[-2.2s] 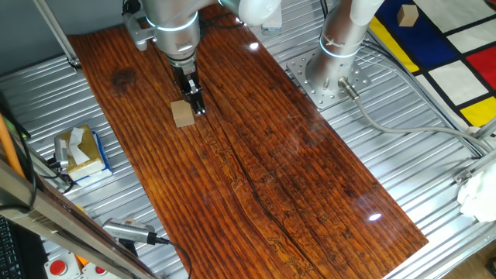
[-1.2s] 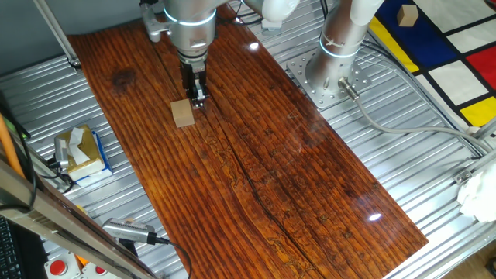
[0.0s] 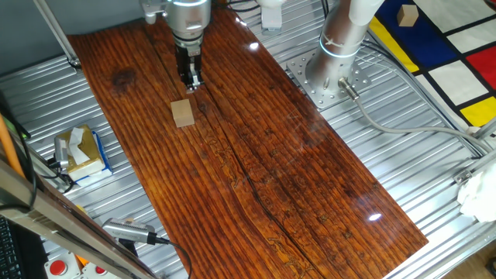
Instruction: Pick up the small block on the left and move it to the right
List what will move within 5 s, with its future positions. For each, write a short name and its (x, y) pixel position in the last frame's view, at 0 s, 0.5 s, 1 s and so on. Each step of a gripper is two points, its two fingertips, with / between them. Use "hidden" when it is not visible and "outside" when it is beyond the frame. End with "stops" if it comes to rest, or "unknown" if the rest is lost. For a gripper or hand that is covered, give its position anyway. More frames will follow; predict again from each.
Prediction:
gripper: (189, 90)/(189, 90) (185, 88)/(185, 88) (178, 87)/(176, 82) (175, 89)/(171, 82) (176, 93)/(168, 78) (175, 94)/(164, 75) (173, 95)/(164, 80) (173, 97)/(164, 82) (174, 101)/(163, 83) (175, 103)/(164, 86) (176, 105)/(166, 88)

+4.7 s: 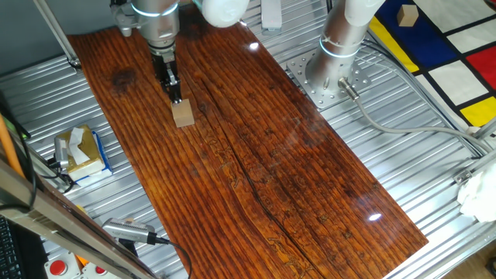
gripper: (175, 105)/(165, 88) (178, 105)/(169, 87) (180, 107)/(172, 89) (181, 113)/(175, 94) (183, 115)/(176, 97) (184, 116)/(176, 98) (185, 118)/(177, 100) (186, 119)/(178, 102) (186, 117)/(178, 100) (185, 117)/(178, 103) (184, 117)/(178, 104)

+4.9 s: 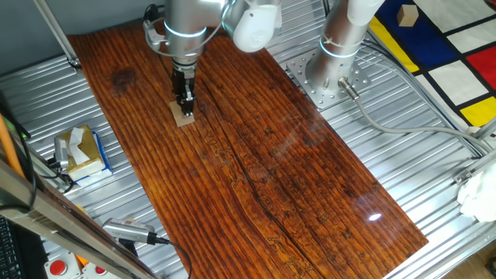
small wooden block: (182, 113) (181, 112) (179, 108) (177, 104) (177, 101) (176, 99) (176, 97) (177, 99) (179, 103) (182, 107) (184, 111)
gripper: (184, 117)/(179, 104) (184, 115)/(178, 102) (182, 113)/(176, 99) (179, 107)/(174, 94) (178, 103)/(172, 89) (178, 99)/(172, 85) (179, 100)/(173, 86) (180, 102)/(174, 87) (181, 107)/(176, 91) (185, 110)/(180, 95) (186, 115)/(182, 98)

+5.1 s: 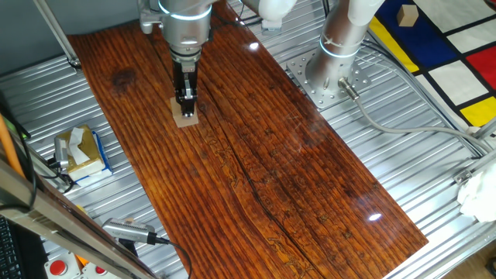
small wooden block: (184, 112) (185, 117) (186, 123) stops
gripper: (186, 118)/(182, 101) (186, 123)/(183, 106) (188, 128)/(184, 111) (189, 128)/(184, 111) (189, 128)/(183, 111) (190, 128)/(183, 111) (190, 128)/(183, 111) (191, 127)/(184, 109) (192, 126)/(184, 109) (192, 127)/(181, 111) (192, 127)/(180, 112)

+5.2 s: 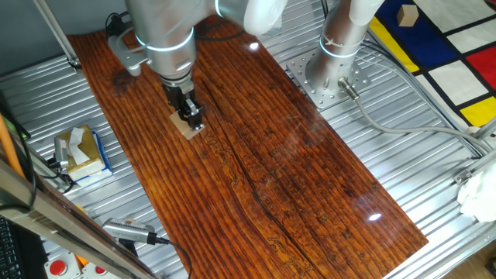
small wooden block: (187, 123) (187, 123) (188, 123) (188, 123) (188, 123) (191, 132) (199, 154) (209, 174) (219, 190) (226, 199) (231, 202)
gripper: (193, 126)/(180, 112) (194, 126)/(180, 112) (194, 126)/(180, 112) (194, 126)/(180, 112) (194, 126)/(180, 111) (197, 136)/(184, 121) (204, 158)/(192, 141) (214, 180)/(204, 162) (225, 198)/(216, 178) (232, 207)/(223, 186) (235, 209)/(227, 188)

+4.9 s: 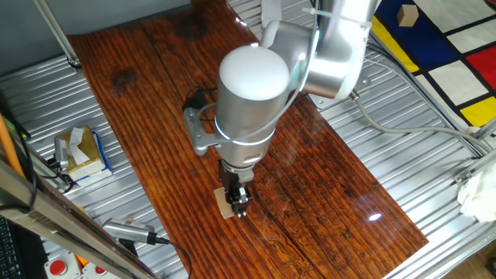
small wooden block: (230, 201) (234, 205) (236, 201) (239, 196) stops
gripper: (234, 209)/(226, 188) (238, 212)/(231, 191) (241, 208)/(233, 187) (245, 202)/(237, 182) stops

